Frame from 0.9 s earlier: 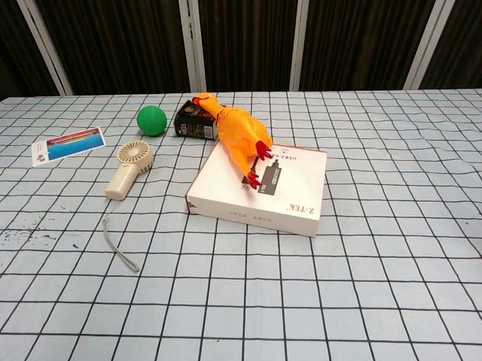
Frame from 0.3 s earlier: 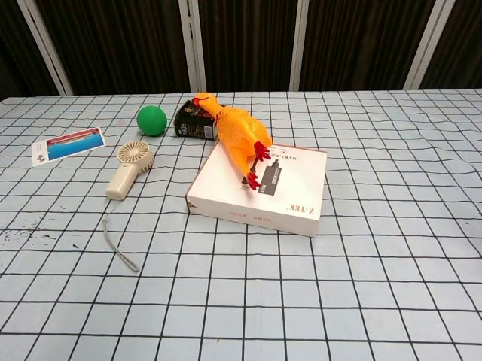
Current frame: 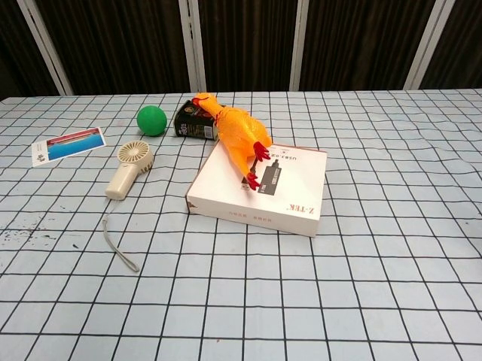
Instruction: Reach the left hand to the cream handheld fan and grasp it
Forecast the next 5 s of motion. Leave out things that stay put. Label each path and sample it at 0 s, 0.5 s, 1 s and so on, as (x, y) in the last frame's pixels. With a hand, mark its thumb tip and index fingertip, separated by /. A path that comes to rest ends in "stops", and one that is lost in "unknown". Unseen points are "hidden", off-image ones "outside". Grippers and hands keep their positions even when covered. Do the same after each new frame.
left robot hand: outside (26, 147)/(61, 108) (95, 177)/(122, 145) (99, 185)/(124, 157) (98, 188)/(123, 163) (99, 189)/(124, 164) (99, 187)/(123, 160) (101, 191)/(126, 165) (105, 193)/(129, 164) outside outside

